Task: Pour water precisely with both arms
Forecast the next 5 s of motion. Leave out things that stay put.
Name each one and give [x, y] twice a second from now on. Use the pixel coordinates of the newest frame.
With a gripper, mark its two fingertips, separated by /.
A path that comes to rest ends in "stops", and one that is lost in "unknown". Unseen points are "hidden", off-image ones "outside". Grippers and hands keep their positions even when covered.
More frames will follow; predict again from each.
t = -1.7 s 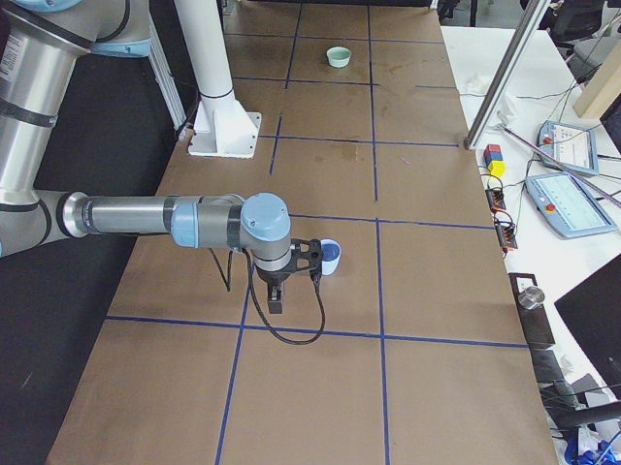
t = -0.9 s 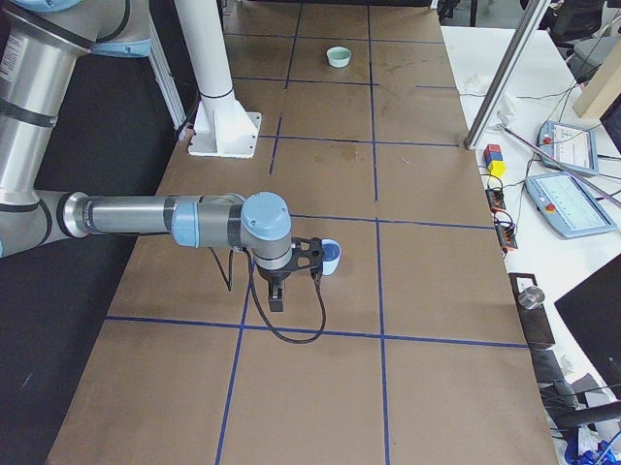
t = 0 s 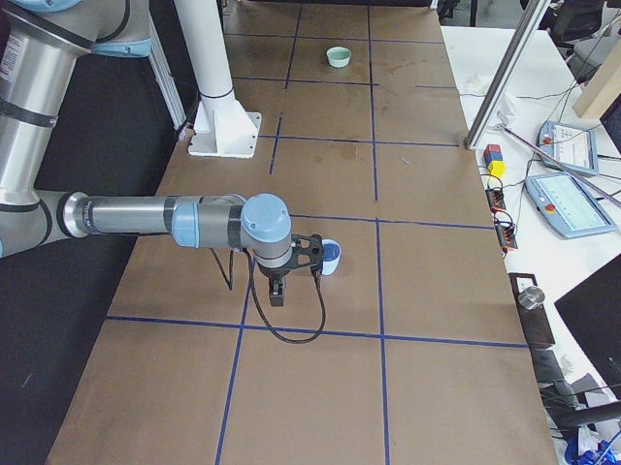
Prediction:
pale green bowl: [339, 57] [339, 57] [339, 57] [339, 57] [339, 57] [339, 57] [339, 57] [339, 57] [339, 58] [341, 60] [338, 71]
robot's left gripper: outside outside outside outside/[339, 5] [340, 17]/[340, 23] [338, 34]/[339, 41] [339, 42]/[339, 50] [338, 47]/[338, 54] [337, 54]/[337, 56] [343, 57]/[343, 57] [340, 66]/[340, 67]

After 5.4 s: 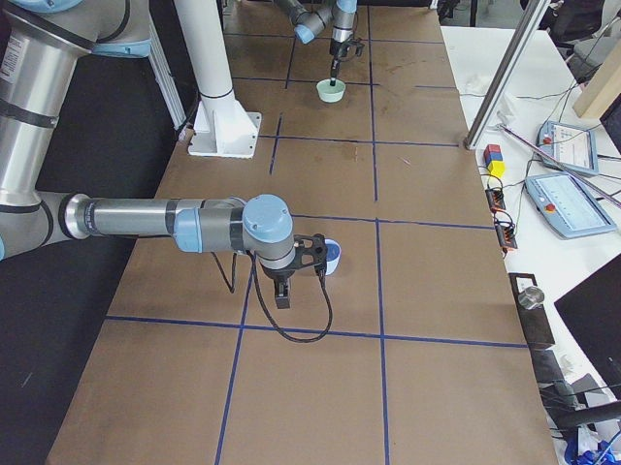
pale green bowl: [331, 90] [329, 117] [332, 128] [333, 133] stops
robot's left gripper: [333, 87]/[333, 87] [331, 110]/[331, 111] [334, 125]/[334, 125] [334, 127]/[334, 128] [333, 128]/[333, 128] [334, 126]/[333, 131] [335, 113]/[333, 121] [333, 96]/[331, 104] [331, 82]/[330, 89] [330, 75]/[329, 82] [331, 73]/[331, 80]
robot's right gripper: [285, 268]/[286, 301] [285, 268]/[286, 301] [285, 268]/[286, 301] [285, 268]/[286, 301] [285, 268]/[286, 301] [286, 267]/[287, 301] [292, 260]/[294, 293] [300, 245]/[304, 276] [303, 233]/[308, 261] [305, 225]/[306, 251] [303, 229]/[304, 253]

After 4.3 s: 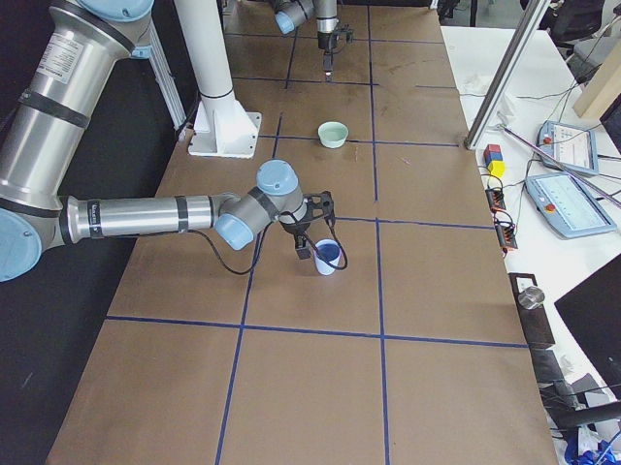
robot's right gripper: [304, 228]/[308, 255] [305, 224]/[306, 250] [301, 232]/[302, 256] [306, 235]/[306, 260] [304, 239]/[302, 263] [307, 242]/[305, 266] [311, 240]/[309, 263] [313, 243]/[311, 266] [316, 242]/[314, 264] [318, 245]/[316, 269] [318, 246]/[317, 269]

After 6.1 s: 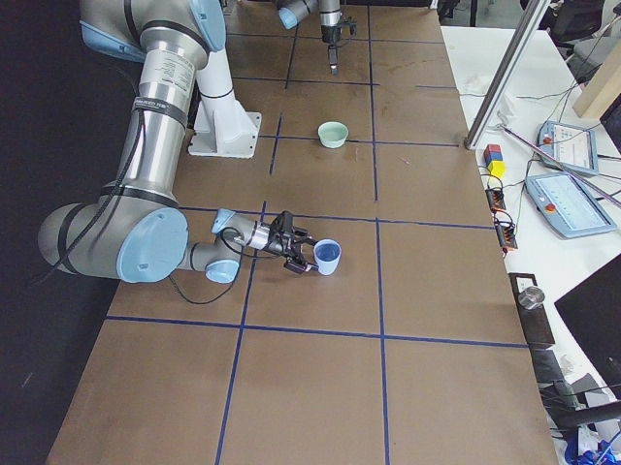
light blue cup: [327, 257] [327, 257] [327, 257] [327, 257] [328, 256] [329, 256] [333, 243] [338, 220] [344, 197] [345, 177] [342, 160]
robot's left gripper: [334, 70]/[334, 76] [335, 69]/[335, 76] [335, 69]/[335, 75] [335, 69]/[335, 75] [335, 69]/[336, 75] [336, 68]/[336, 75] [336, 68]/[336, 75] [336, 68]/[336, 75] [337, 67]/[337, 74] [334, 59]/[335, 66] [331, 54]/[332, 62]
robot's right gripper: [319, 247]/[318, 269] [321, 249]/[320, 271] [325, 249]/[324, 272] [327, 247]/[326, 269] [330, 247]/[328, 270] [334, 248]/[333, 270] [337, 248]/[337, 267] [344, 232]/[345, 249] [347, 200]/[350, 216] [353, 162]/[357, 175] [349, 139]/[353, 148]

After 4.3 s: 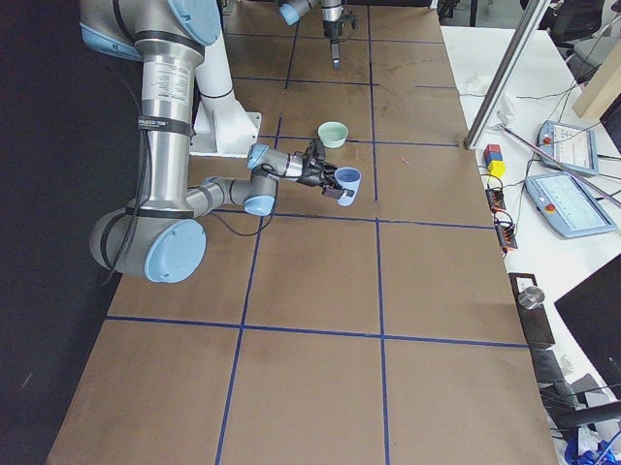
light blue cup: [346, 185] [343, 169] [340, 152] [337, 136] stops
robot's right gripper: [350, 180]/[354, 194] [353, 147]/[357, 158] [342, 137]/[347, 146] [338, 134]/[344, 139] [338, 135]/[344, 137] [339, 139]/[345, 139] [339, 139]/[346, 136] [338, 138]/[347, 132] [338, 140]/[347, 133] [337, 140]/[346, 130] [338, 136]/[346, 127]

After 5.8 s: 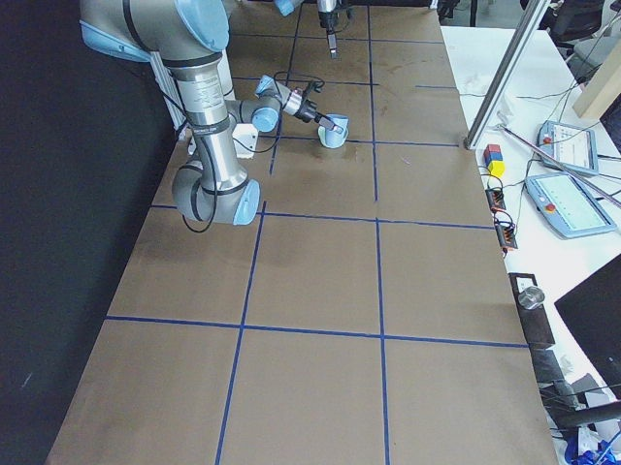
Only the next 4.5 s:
light blue cup: [336, 131] [337, 149] [339, 168] [339, 192] [339, 233] [338, 248] [338, 254] stops
robot's right gripper: [338, 130]/[342, 134] [340, 126]/[340, 138] [347, 150]/[344, 165] [346, 188]/[342, 206] [345, 228]/[342, 248] [344, 244]/[341, 264] [345, 248]/[342, 268] [344, 251]/[342, 271] stops

